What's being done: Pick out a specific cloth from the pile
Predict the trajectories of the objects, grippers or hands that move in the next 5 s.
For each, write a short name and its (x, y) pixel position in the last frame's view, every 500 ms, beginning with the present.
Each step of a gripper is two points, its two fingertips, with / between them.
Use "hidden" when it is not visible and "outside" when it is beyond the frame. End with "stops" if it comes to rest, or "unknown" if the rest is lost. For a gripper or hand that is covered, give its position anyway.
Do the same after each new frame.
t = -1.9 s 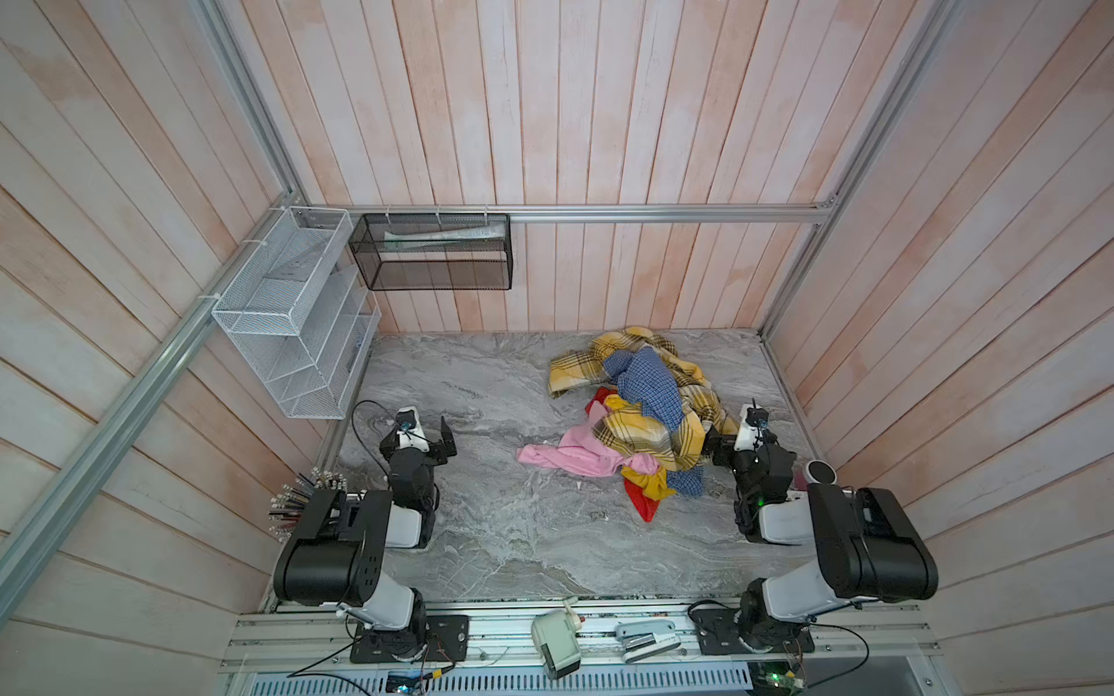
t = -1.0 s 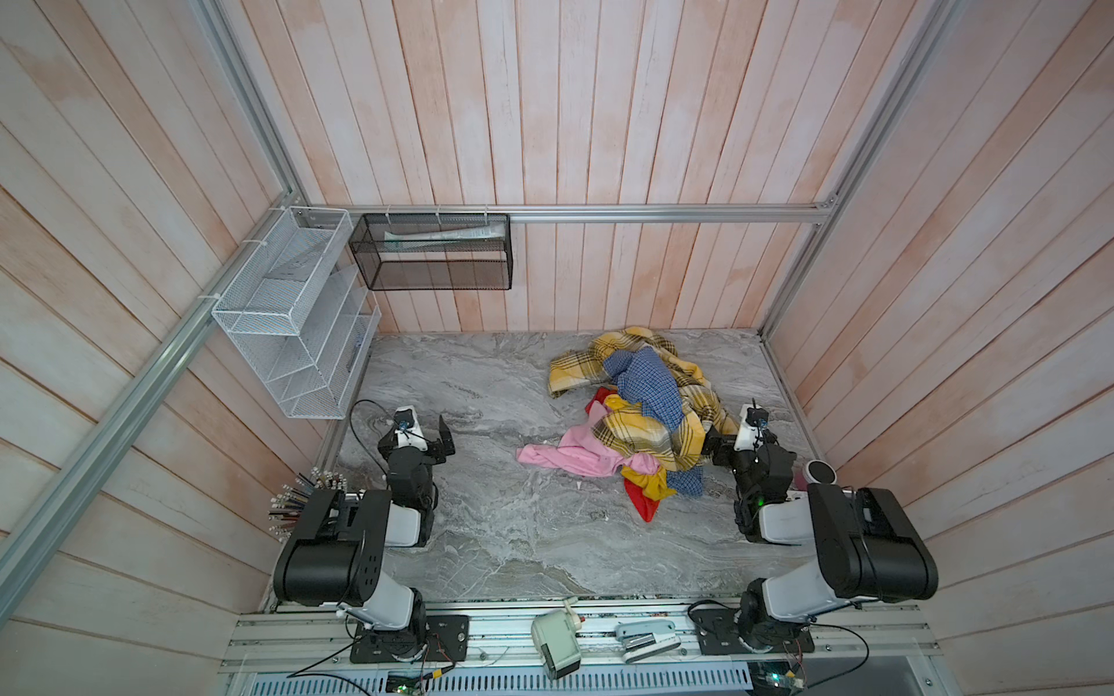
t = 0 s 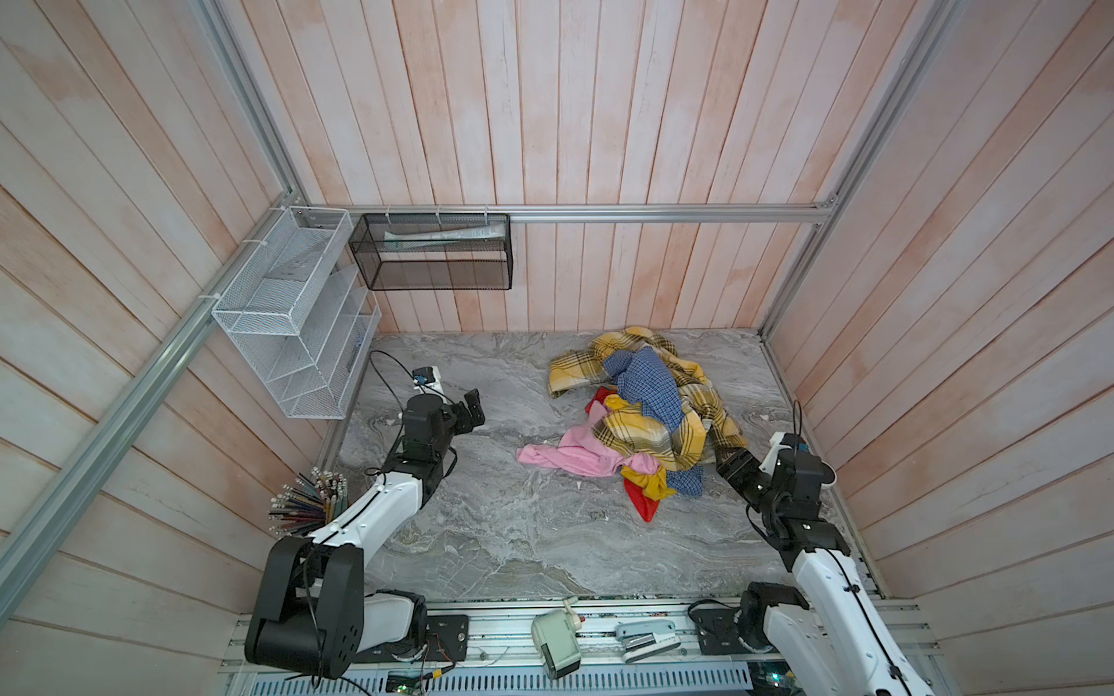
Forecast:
left gripper: (437, 391)/(477, 388) (439, 393)/(479, 390) (440, 393)/(480, 390) (440, 395)/(480, 392) (442, 397)/(482, 393) (445, 398)/(485, 395) (448, 400)/(488, 396) (452, 401)/(492, 398) (455, 402)/(495, 398) stops
right gripper: (715, 451)/(741, 442) (684, 494)/(708, 482) (679, 485)/(702, 474) (675, 474)/(690, 466) (678, 457)/(684, 453) (677, 452)/(683, 448) (676, 453)/(681, 450) (688, 443)/(693, 439) (691, 426)/(697, 422) (688, 414)/(693, 411) (683, 424)/(688, 420)

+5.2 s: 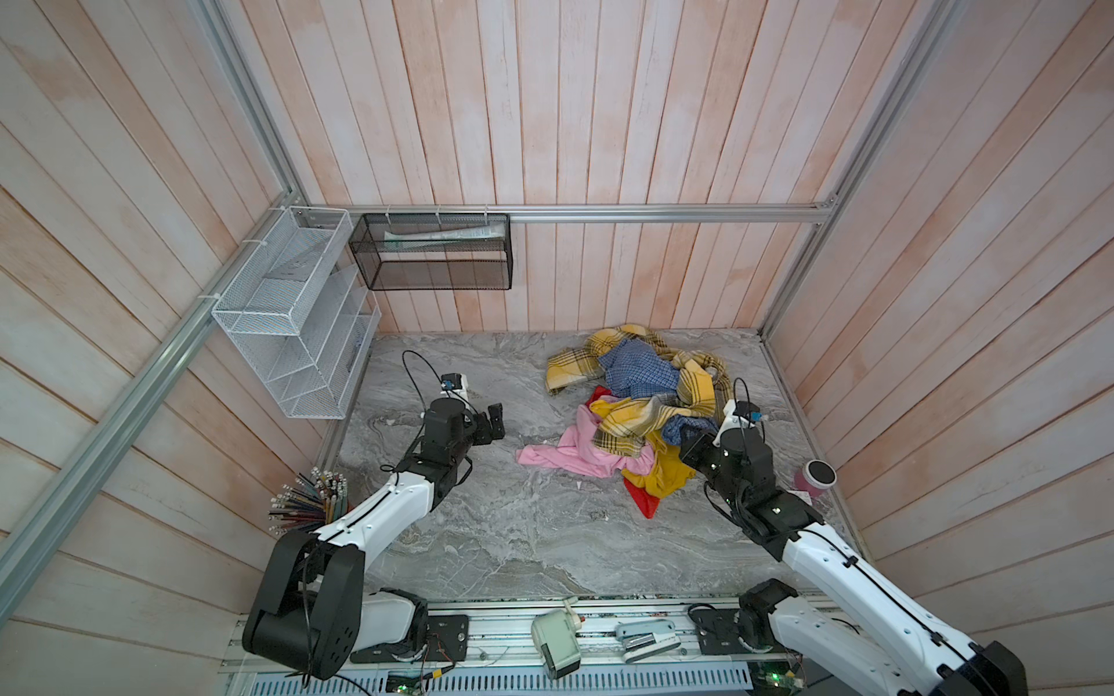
blue checked shirt: (653, 385) (651, 390) (651, 389) (652, 376) (649, 362) (643, 376) (645, 401) (650, 414) stops
plain yellow cloth: (654, 456) (651, 459) (651, 459) (650, 448) (647, 433) (640, 444) (636, 459) stops
right gripper: (681, 428)/(686, 425) (667, 451)/(675, 445) (661, 446)/(675, 441) (669, 423)/(676, 420) (670, 399)/(677, 396) (653, 418)/(661, 414) (656, 437)/(670, 429) (671, 433)/(692, 422) (666, 432)/(685, 419) (679, 425)/(696, 418) (673, 417)/(685, 411)

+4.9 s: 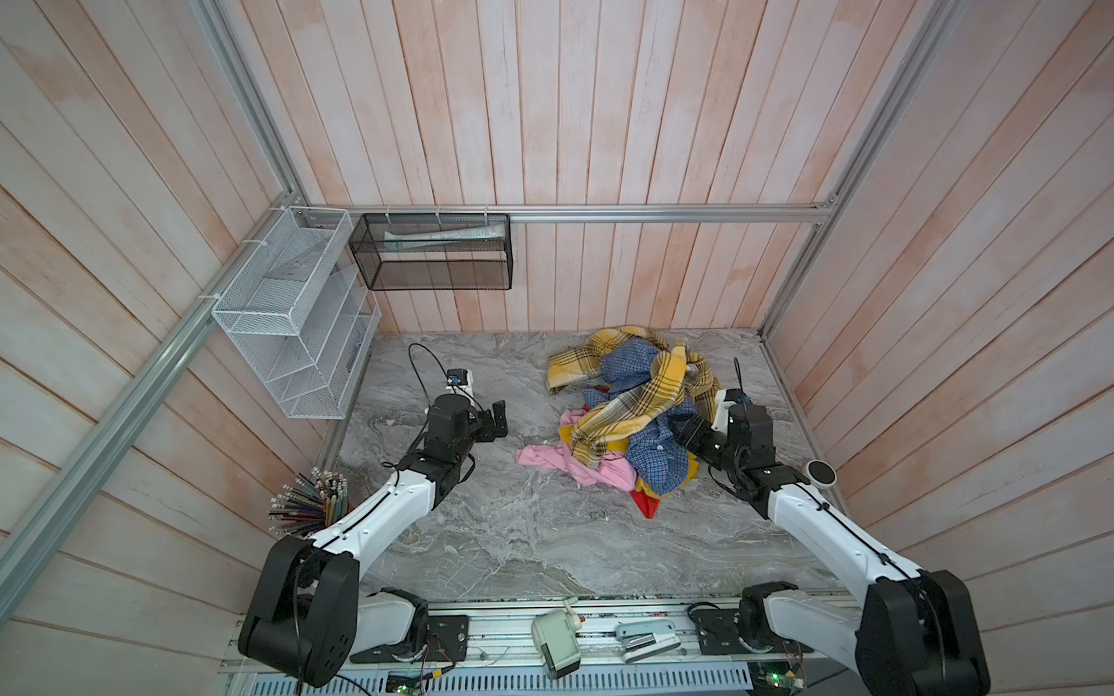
blue checked shirt: (649, 419) (653, 423) (660, 428) (663, 418) (672, 404) (681, 386) (665, 411) (649, 444) (653, 440) (656, 442) (663, 435)
yellow plaid shirt: (641, 386) (637, 386) (646, 401) (646, 398) (650, 391) (663, 381) (655, 397) (645, 417) (648, 416) stops
red cloth: (641, 480) (641, 482) (635, 503) stops
left gripper: (465, 404)/(505, 400) (465, 404)/(505, 400) (465, 404)/(505, 400) (465, 404)/(505, 402) (467, 405)/(507, 402) (468, 405)/(508, 402) (471, 398)/(510, 394) (496, 390)/(532, 389) (579, 388)/(606, 402) (645, 417)/(659, 435) (661, 408)/(664, 413)
right gripper: (668, 421)/(682, 414) (686, 407)/(691, 404) (685, 387)/(690, 383) (680, 364)/(685, 361) (688, 340)/(693, 337) (700, 301)/(703, 298) (678, 341)/(682, 336) (656, 395)/(659, 390) (661, 388)/(665, 385) (661, 389)/(665, 386) (671, 397)/(681, 388)

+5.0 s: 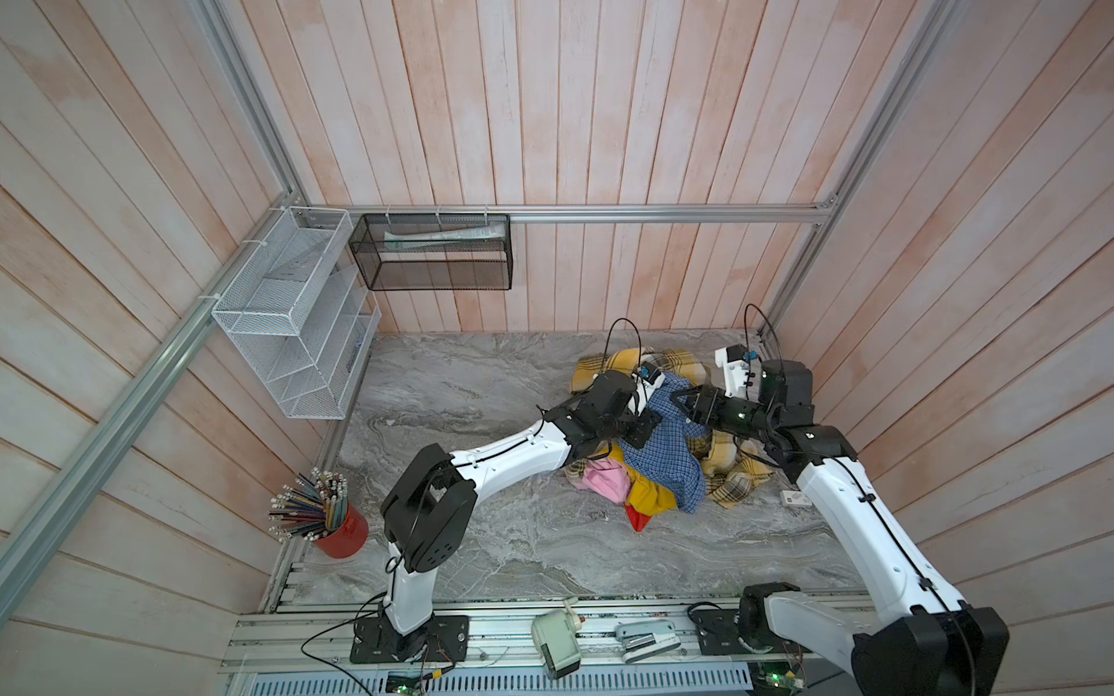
blue checked shirt: (663, 437) (653, 411) (648, 399) (657, 372) (620, 353) (579, 333) (548, 318) (473, 285) (428, 298) (358, 228) (411, 307)
yellow plaid shirt: (654, 416) (654, 417) (654, 421) (646, 419) (640, 410) (634, 401) (634, 400) (618, 405) stops
left gripper: (661, 411)/(665, 416) (650, 368)/(653, 372) (651, 354)/(654, 358) (657, 313)/(659, 318) (608, 280)/(610, 285) (553, 249)/(554, 254) (507, 231)/(511, 236) (432, 193)/(438, 198) (365, 190)/(372, 193) (320, 112)/(328, 118) (373, 212)/(380, 215)
right gripper: (670, 397)/(681, 388) (685, 403)/(694, 395) (683, 418)/(688, 406) (699, 445)/(705, 433) (687, 442)/(692, 434) (675, 438)/(679, 433) stops

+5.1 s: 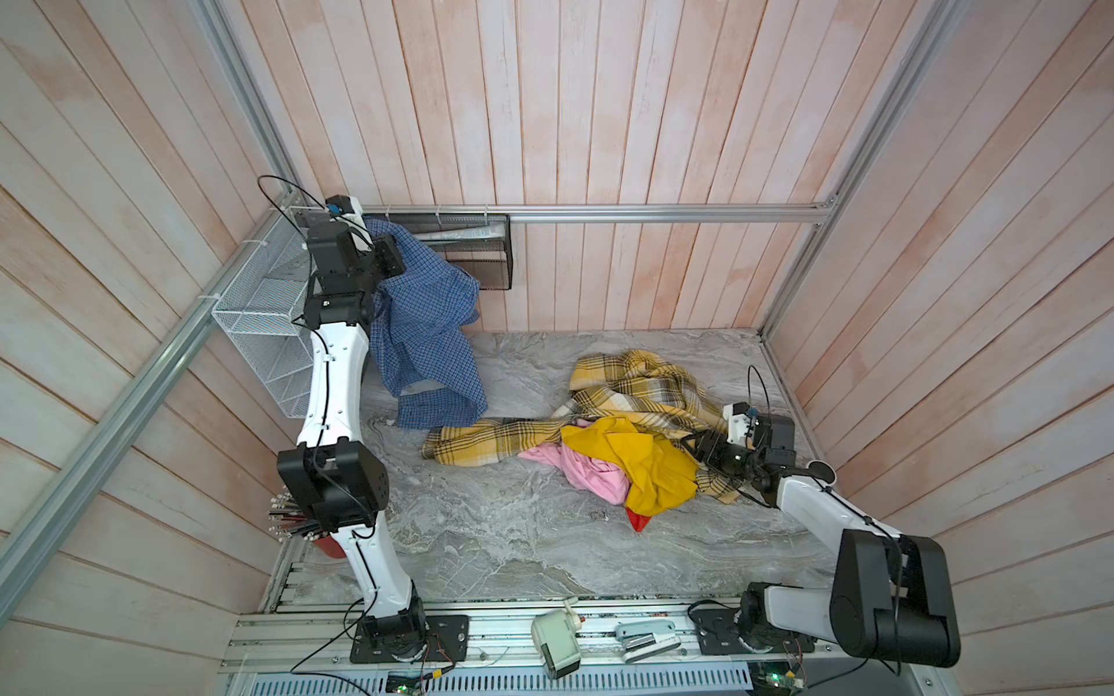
blue checked shirt: (423, 325) (434, 377) (430, 376) (433, 376) (433, 376) (432, 376) (432, 376) (429, 378) (429, 381) stops
yellow plaid shirt: (621, 411) (621, 411) (621, 411) (621, 411) (621, 411) (621, 411) (631, 405) (640, 408) stops
left gripper: (385, 235)/(392, 237) (430, 342)/(440, 344) (418, 355)/(445, 361) (402, 355)/(428, 364) (395, 353)/(421, 363) (392, 353)/(418, 362) (401, 356)/(429, 361) (429, 366)/(456, 371) (445, 376)/(473, 383) (449, 385)/(477, 392) (447, 396)/(477, 403)
right gripper: (679, 440)/(682, 435) (681, 436)/(684, 428) (649, 423)/(655, 409) (531, 412)/(550, 404) (486, 456)/(494, 442) (470, 465)/(475, 458) (507, 421)/(512, 415) (589, 426)/(595, 421) (631, 421)/(647, 416) (645, 403)/(673, 399) (678, 395)/(711, 395)

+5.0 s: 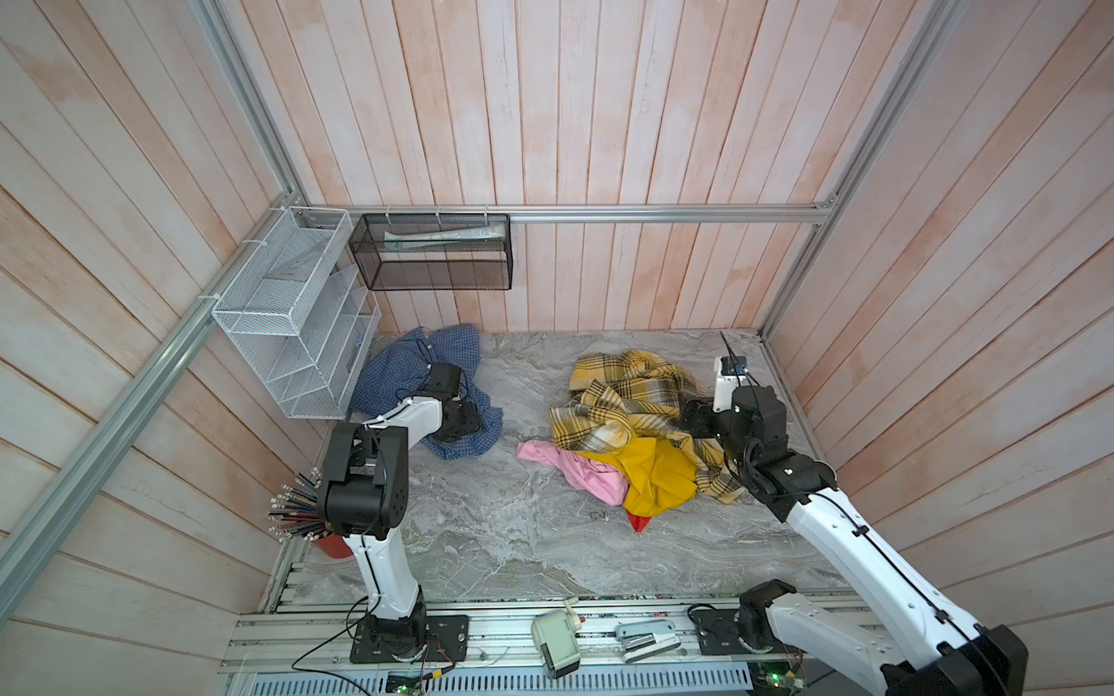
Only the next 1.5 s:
left gripper: (447, 397)/(477, 404) (436, 412)/(471, 416) (407, 421)/(449, 418) (386, 433)/(437, 428)
right gripper: (681, 395)/(714, 395) (708, 419)/(747, 419) (719, 428)/(759, 428) (712, 419)/(754, 421)

